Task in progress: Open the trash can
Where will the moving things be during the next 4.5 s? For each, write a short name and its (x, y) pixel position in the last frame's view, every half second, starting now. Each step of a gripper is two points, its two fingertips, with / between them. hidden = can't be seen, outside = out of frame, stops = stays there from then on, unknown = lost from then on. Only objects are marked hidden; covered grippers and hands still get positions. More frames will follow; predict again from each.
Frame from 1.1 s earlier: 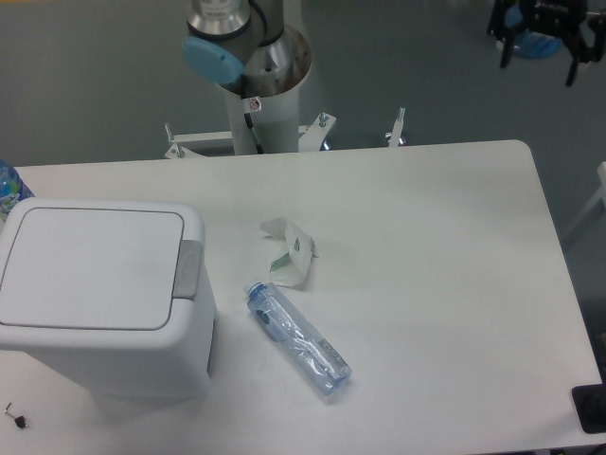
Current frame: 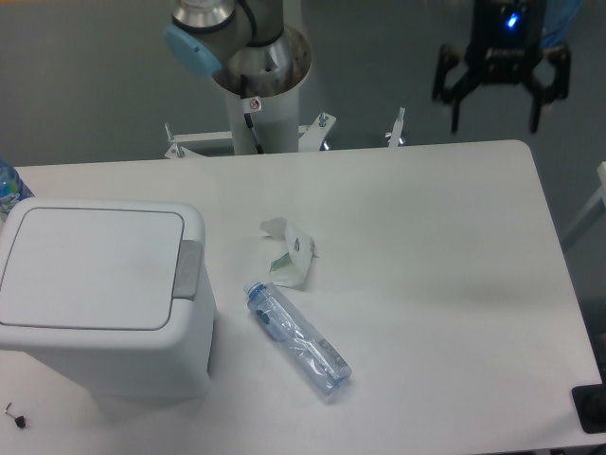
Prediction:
white trash can lid: (92, 268) (92, 268) (92, 268) (92, 268) (92, 268) (92, 268) (92, 268) (92, 268) (28, 237) (11, 237)
gripper: (531, 125)/(458, 126) (461, 191)/(389, 199) (377, 219)/(310, 226) (333, 247)/(261, 247) (301, 264)/(229, 260) (283, 271)/(211, 266) (273, 276)/(201, 270) stops

